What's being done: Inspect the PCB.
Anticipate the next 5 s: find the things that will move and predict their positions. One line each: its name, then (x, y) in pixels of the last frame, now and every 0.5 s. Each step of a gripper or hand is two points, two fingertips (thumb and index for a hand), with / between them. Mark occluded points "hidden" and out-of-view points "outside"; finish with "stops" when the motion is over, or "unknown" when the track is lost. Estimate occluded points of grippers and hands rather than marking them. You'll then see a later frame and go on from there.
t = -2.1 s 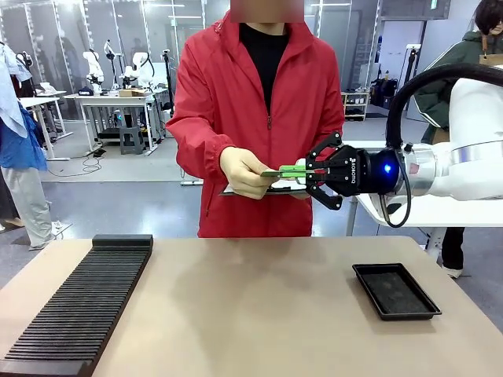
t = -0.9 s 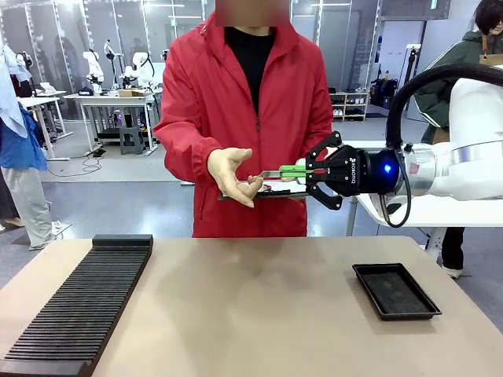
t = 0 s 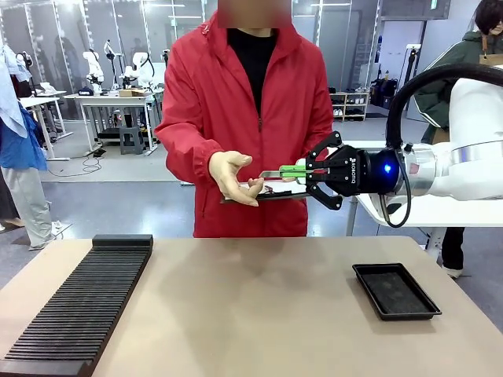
green PCB: (281, 174) (296, 186) (338, 217) (375, 245) (388, 253) (391, 255) (393, 264) (392, 272) (390, 277) (390, 283) (391, 289)
black clipboard with paper: (267, 191) (270, 187) (272, 185) (266, 179) (255, 171) (246, 170) (234, 175) (229, 177) stops
pink pen: (267, 188) (269, 184) (269, 182) (260, 166) (252, 149) (236, 146) (223, 150) (222, 153) (223, 153) (231, 154) (240, 155)
hand on the left: (251, 159)/(263, 180) (245, 160)/(257, 174) (260, 169)/(258, 179) (265, 164)/(257, 171) (258, 153)/(256, 160) (243, 151)/(242, 159) (229, 153)/(228, 162) (227, 155)/(226, 164) (229, 156)/(228, 166) (237, 157)/(237, 165) (246, 158)/(245, 165)
hand on the right: (283, 179)/(281, 196) (287, 176)/(283, 193) (289, 174)/(287, 191) (286, 173)/(281, 184) (278, 168)/(268, 176) (267, 166)/(258, 175) (258, 169)/(254, 178) stops
robot's right gripper: (280, 172)/(280, 170) (284, 174)/(283, 173) (348, 229)/(348, 227) (384, 257)/(384, 256) (400, 269)/(399, 268) (400, 269)/(400, 268) (403, 281)/(403, 280) (403, 286)/(403, 286) (399, 291)/(398, 290) (396, 294)/(391, 289) (407, 302)/(387, 285)

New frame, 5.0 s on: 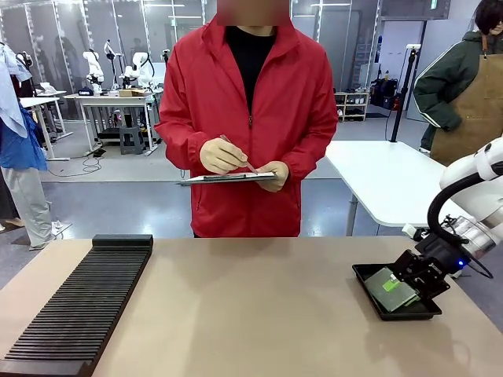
black clipboard with paper: (229, 178) (233, 179) (233, 179) (233, 179) (240, 177) (242, 175) (240, 174) (242, 168) (240, 167) (251, 164) (238, 164)
pink pen: (240, 155) (215, 154) (212, 151) (219, 148) (232, 166) (236, 170) (239, 170) (239, 163) (235, 162) (248, 159) (235, 159)
hand on the left: (246, 158)/(245, 165) (222, 156)/(220, 164) (219, 153)/(217, 160) (226, 146)/(226, 156) (242, 167)/(233, 172) (246, 170)/(236, 170) (247, 165)/(234, 170) (218, 163)/(215, 180) (211, 161)/(221, 177) (218, 159)/(226, 174) (210, 159)/(218, 173)
hand on the right: (256, 170)/(255, 181) (259, 170)/(258, 182) (259, 170)/(259, 182) (259, 170)/(259, 181) (266, 170)/(261, 179) (270, 168)/(263, 177) (268, 168)/(264, 177) (264, 164)/(258, 172) (262, 164)/(254, 173) (270, 160)/(258, 171) (267, 161)/(250, 171)
robot's right gripper: (407, 302)/(387, 285) (416, 300)/(390, 283) (421, 292)/(392, 276) (420, 292)/(391, 276) (421, 292)/(392, 276) (421, 292)/(392, 276) (421, 292)/(392, 276) (421, 292)/(392, 276) (421, 292)/(392, 276) (426, 280)/(401, 258) (488, 275)/(484, 232)

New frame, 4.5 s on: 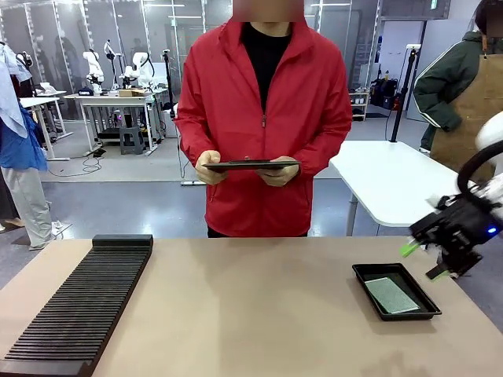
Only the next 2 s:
black clipboard with paper: (251, 164) (238, 164) (225, 165) (219, 166) (222, 170)
pink pen: (248, 159) (235, 159) (222, 159) (217, 161) (222, 166)
hand on the left: (218, 159)/(226, 174) (210, 159)/(218, 173) (203, 159)/(211, 172) (199, 160)/(207, 173) (200, 162)/(208, 176)
hand on the right: (270, 160)/(258, 171) (267, 161)/(250, 171) (264, 162)/(243, 171) (262, 164)/(238, 173) (262, 167)/(237, 176)
robot's right gripper: (426, 280)/(401, 258) (488, 275)/(484, 232) outside (501, 277)/outside (501, 279)/outside

